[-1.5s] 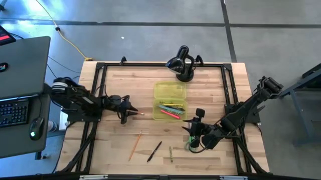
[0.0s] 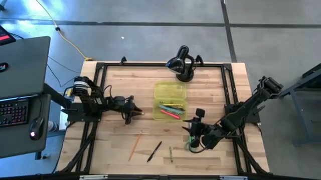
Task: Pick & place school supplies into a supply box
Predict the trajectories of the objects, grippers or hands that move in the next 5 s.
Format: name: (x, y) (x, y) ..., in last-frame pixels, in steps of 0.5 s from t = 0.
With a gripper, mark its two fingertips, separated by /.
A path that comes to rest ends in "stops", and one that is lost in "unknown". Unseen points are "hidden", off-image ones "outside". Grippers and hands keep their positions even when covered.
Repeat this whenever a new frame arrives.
thin silvery pencil: (131, 111) (133, 111) (135, 111) (138, 110) (151, 105) (170, 107) (171, 109) stops
robot's left gripper: (141, 112)/(141, 115) (144, 114)/(144, 115) (151, 113)/(150, 113) (150, 113)/(149, 114) (160, 107)/(160, 108) (180, 111)/(179, 112) (182, 110)/(182, 111) (183, 109)/(183, 113) (183, 113)/(181, 118) (162, 116)/(162, 120) (150, 130)/(151, 135)

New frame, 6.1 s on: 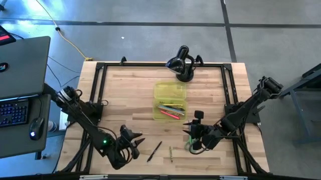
robot's left gripper: (142, 134)/(145, 139) (140, 134)/(143, 138) (139, 131)/(143, 135) (139, 131)/(142, 134) (140, 128)/(144, 131) (140, 128)/(143, 131) (140, 130)/(143, 133) (140, 130)/(144, 133) stops

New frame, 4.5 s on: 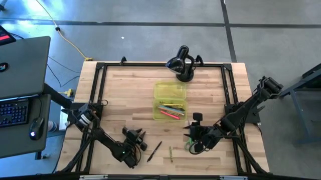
orange pencil: (135, 146) (135, 146) (135, 146) hidden hidden hidden hidden (168, 111) stops
robot's left gripper: (142, 130)/(146, 133) (142, 130)/(146, 132) (143, 129)/(145, 130) (147, 126)/(148, 126) (152, 114)/(153, 114) (177, 104)/(178, 105) (179, 106)/(180, 107) (184, 103)/(186, 107) (183, 109)/(183, 114) (155, 121)/(157, 127) (150, 137)/(153, 141)
robot's right gripper: (184, 134)/(184, 129) (184, 134)/(184, 129) (184, 134)/(184, 130) (184, 134)/(184, 129) (184, 134)/(184, 129) (184, 134)/(184, 130) (185, 134)/(185, 129) (185, 133)/(184, 129) (187, 133)/(187, 129) (192, 135)/(192, 130) (192, 135)/(192, 131)

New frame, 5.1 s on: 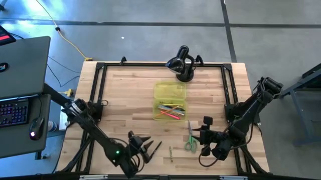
robot's left gripper: (151, 137)/(154, 141) (156, 143)/(159, 146) (162, 143)/(164, 148) (167, 142)/(170, 147) (167, 144)/(169, 149) (154, 146)/(157, 150) stops
robot's right gripper: (192, 136)/(192, 131) (191, 136)/(192, 131) (187, 144)/(187, 139) (182, 147)/(181, 142) (183, 148)/(182, 143) (185, 144)/(184, 140) (185, 145)/(184, 140) (183, 142)/(182, 138) (182, 141)/(181, 137) (182, 141)/(181, 137) (184, 148)/(182, 144)

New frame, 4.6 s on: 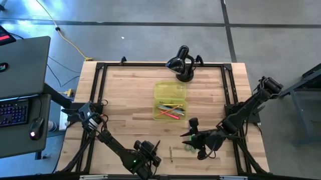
black pen: (154, 151) (154, 151) (154, 151) (155, 152) (155, 152) hidden hidden (159, 136) stops
robot's left gripper: (154, 146)/(157, 149) (154, 145)/(158, 148) (156, 145)/(160, 148) (157, 145)/(161, 147) (157, 142)/(160, 145) (159, 139)/(159, 139) (163, 127)/(165, 128) (158, 128)/(162, 131) (158, 128)/(160, 130) (158, 128)/(159, 129) (167, 131)/(168, 131)

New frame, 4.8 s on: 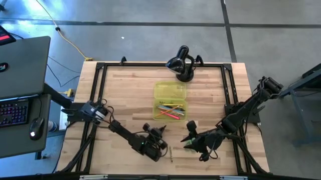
black pen: (159, 136) hidden hidden hidden (171, 111) hidden (171, 111) stops
robot's left gripper: (162, 129)/(163, 130) (173, 120)/(173, 121) (180, 108)/(180, 110) (178, 106)/(180, 109) (182, 103)/(183, 108) (179, 101)/(181, 106) (170, 109)/(172, 114) (158, 117)/(161, 122) stops
robot's right gripper: (184, 147)/(182, 143) (184, 147)/(182, 143) (184, 147)/(182, 142) (184, 147)/(182, 142) (184, 147)/(182, 142) (184, 147)/(182, 143) (184, 147)/(182, 143) (186, 149)/(184, 144) (196, 141)/(197, 137) (195, 143)/(196, 139) (199, 137)/(200, 134)

